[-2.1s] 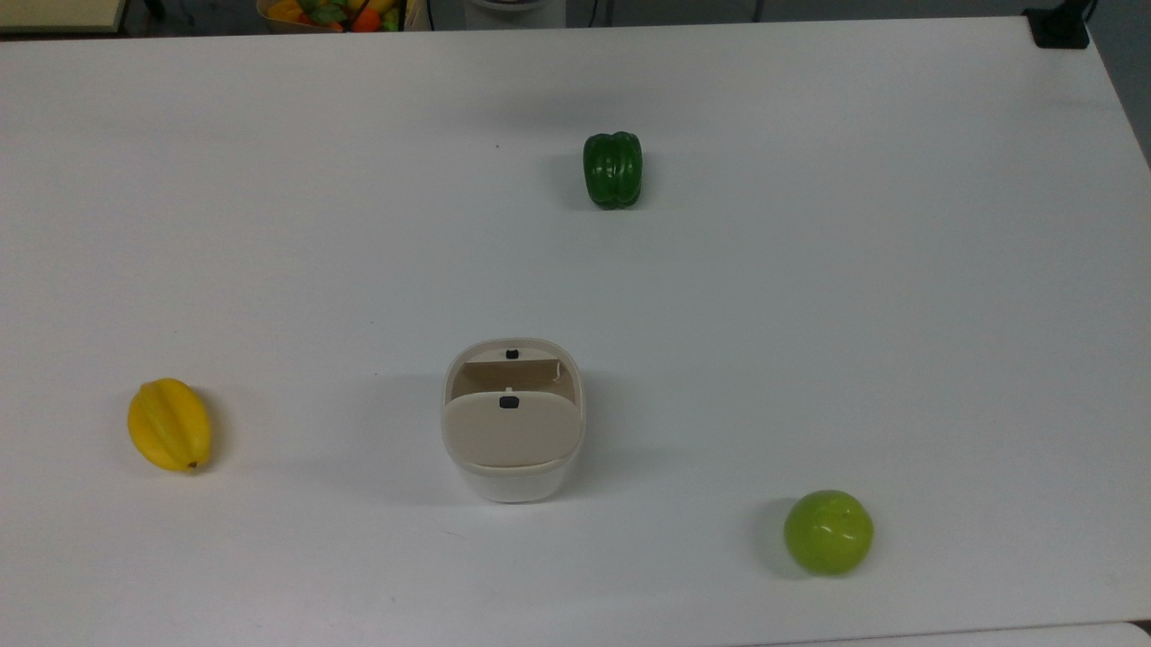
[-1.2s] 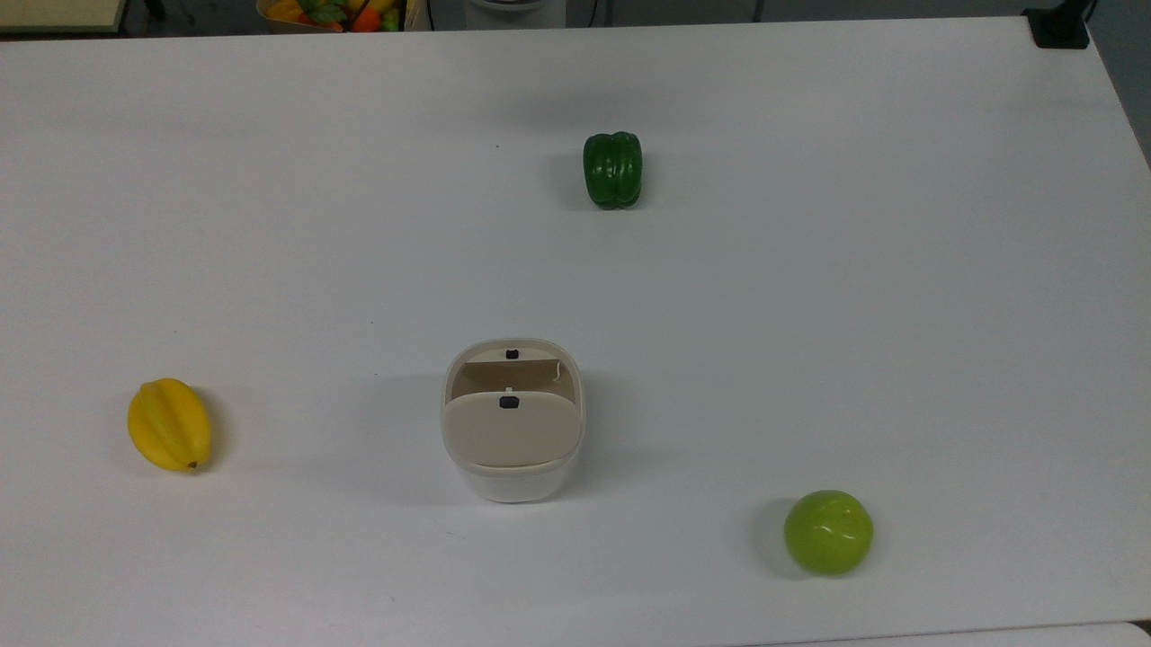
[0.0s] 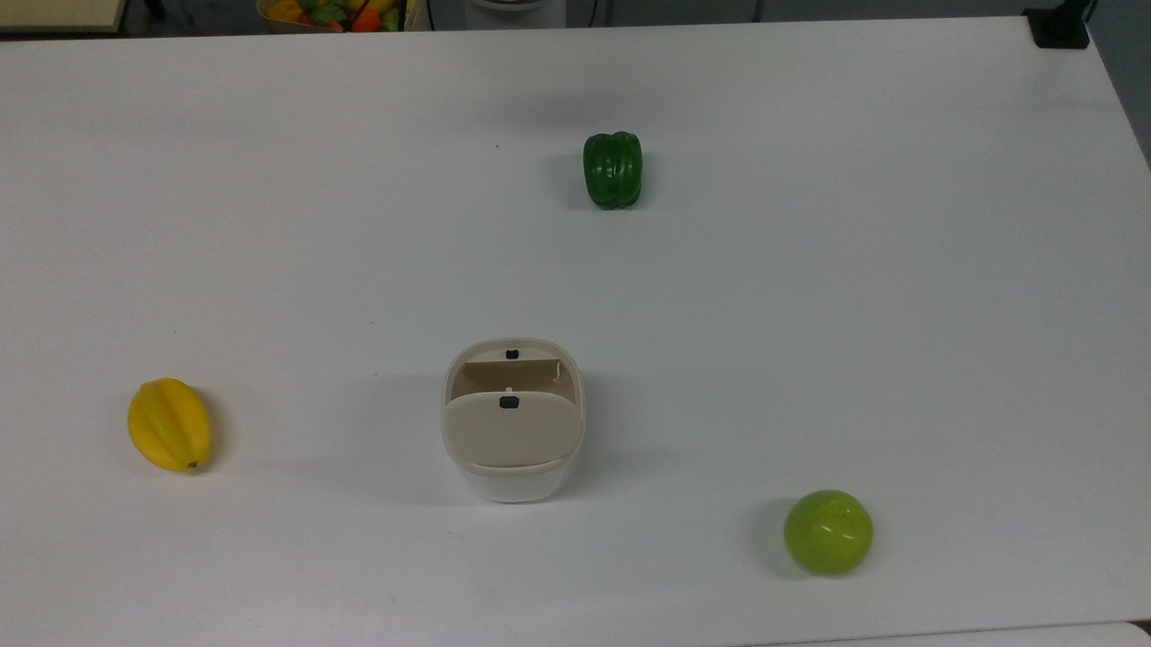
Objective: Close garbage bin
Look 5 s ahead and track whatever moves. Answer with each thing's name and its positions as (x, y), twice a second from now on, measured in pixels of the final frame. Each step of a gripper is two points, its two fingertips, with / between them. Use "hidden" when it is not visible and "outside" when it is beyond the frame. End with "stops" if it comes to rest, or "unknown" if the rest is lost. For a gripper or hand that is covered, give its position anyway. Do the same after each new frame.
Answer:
gripper: outside outside outside (463, 52)/(466, 52) (446, 149)/(449, 149) (438, 175)/(441, 175) (455, 265)/(457, 265) (472, 303)/(472, 303) (476, 361)/(476, 361) (471, 394)/(471, 394) (472, 405)/(473, 405)

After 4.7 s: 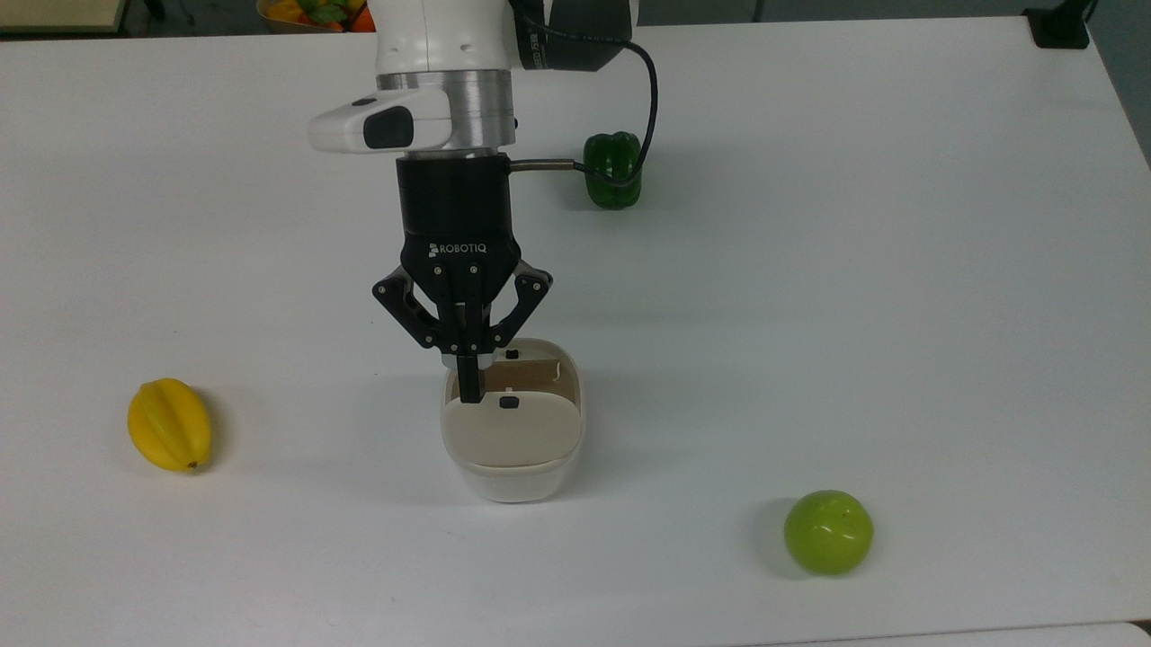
gripper: (472, 401)/(472, 401) (473, 405)/(473, 405) (475, 408)/(475, 408) (476, 409)/(476, 409) (477, 412)/(477, 412) (484, 411)/(484, 411) (498, 391)/(498, 391) (505, 378)/(506, 378) (512, 373)/(512, 373) (513, 373)/(514, 373) (522, 372)/(523, 372)

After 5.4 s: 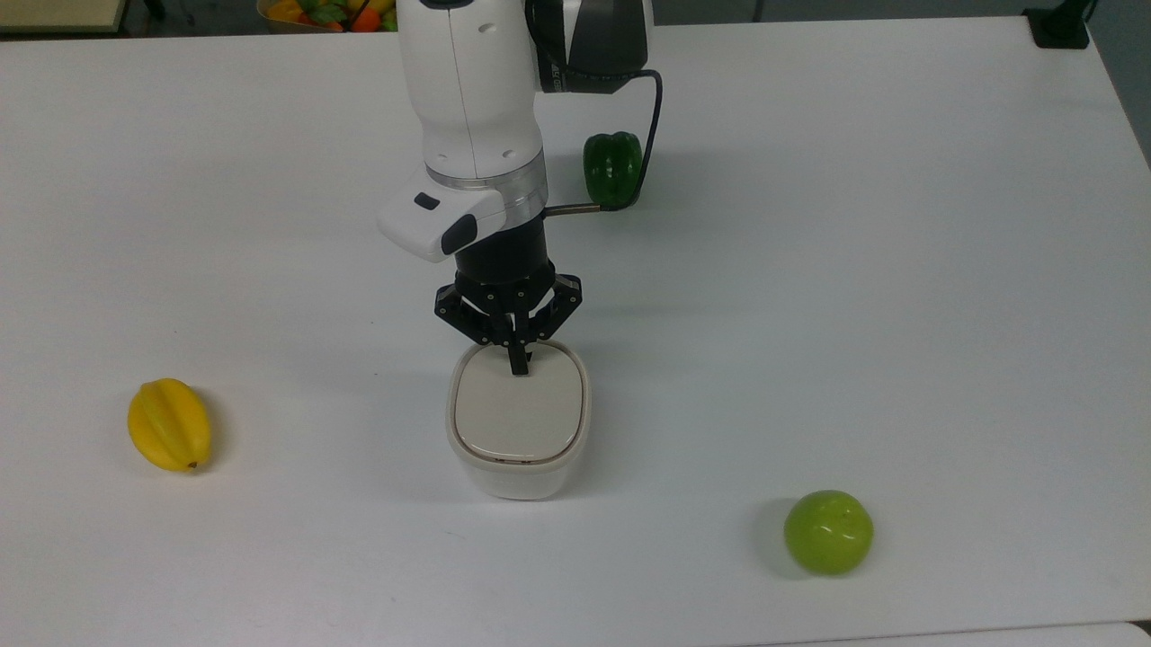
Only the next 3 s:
gripper: (523, 372)/(523, 372) (523, 359)/(523, 359) (508, 269)/(536, 269) (478, 182)/(564, 186) (435, 90)/(529, 96) (396, 34)/(490, 42) (388, 19)/(481, 28)

